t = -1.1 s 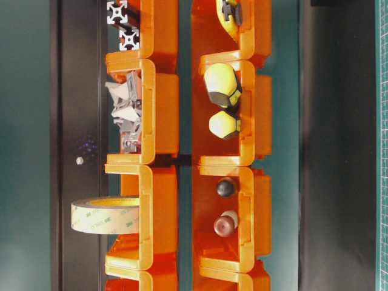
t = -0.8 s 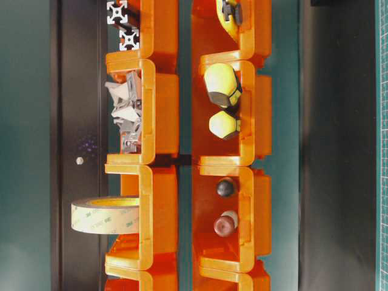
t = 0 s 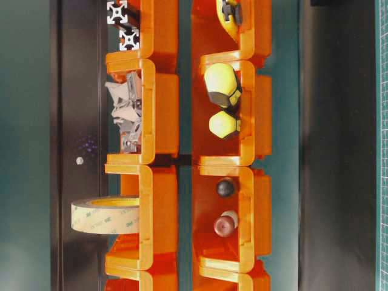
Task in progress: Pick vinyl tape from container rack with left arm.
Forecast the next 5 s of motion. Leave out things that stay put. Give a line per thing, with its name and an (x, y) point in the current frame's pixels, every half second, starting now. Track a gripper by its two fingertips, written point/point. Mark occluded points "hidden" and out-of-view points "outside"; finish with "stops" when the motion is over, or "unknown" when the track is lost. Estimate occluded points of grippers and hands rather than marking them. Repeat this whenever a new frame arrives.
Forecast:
red vinyl tape roll: (122, 287) (122, 287) (122, 287) (119, 288) (114, 289) hidden hidden (300, 249) (366, 226) (359, 206) hidden
black robot gripper: outside outside outside outside outside outside outside (280, 269)/(321, 290) (365, 245)/(387, 273) (353, 219)/(387, 252) (353, 206)/(387, 269)

